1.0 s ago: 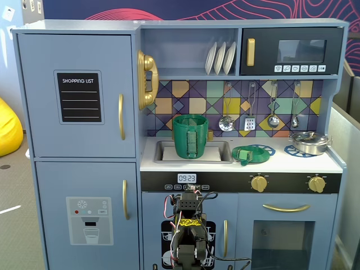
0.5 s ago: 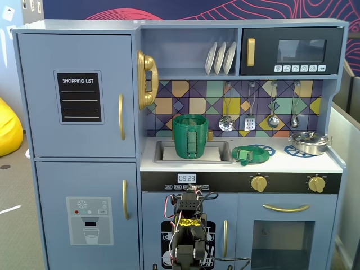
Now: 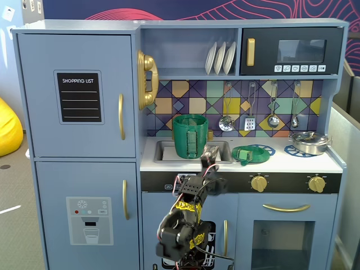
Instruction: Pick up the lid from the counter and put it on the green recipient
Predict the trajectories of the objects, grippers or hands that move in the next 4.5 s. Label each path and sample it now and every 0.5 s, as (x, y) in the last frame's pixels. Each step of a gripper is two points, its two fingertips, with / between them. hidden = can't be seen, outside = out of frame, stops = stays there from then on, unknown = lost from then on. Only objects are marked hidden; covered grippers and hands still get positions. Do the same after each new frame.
green plastic lid: (250, 155) (250, 155) (250, 155) (250, 155) (245, 127) (211, 111) (201, 114) (190, 118) stops
black robot gripper: (207, 170)/(215, 171) (223, 160)/(237, 161) (233, 156)/(247, 156) (240, 156)/(249, 156) (235, 129)/(244, 130) (205, 113)/(215, 113) (196, 116)/(207, 117) (187, 120)/(199, 120) (184, 121)/(199, 121) (188, 166)/(197, 167)

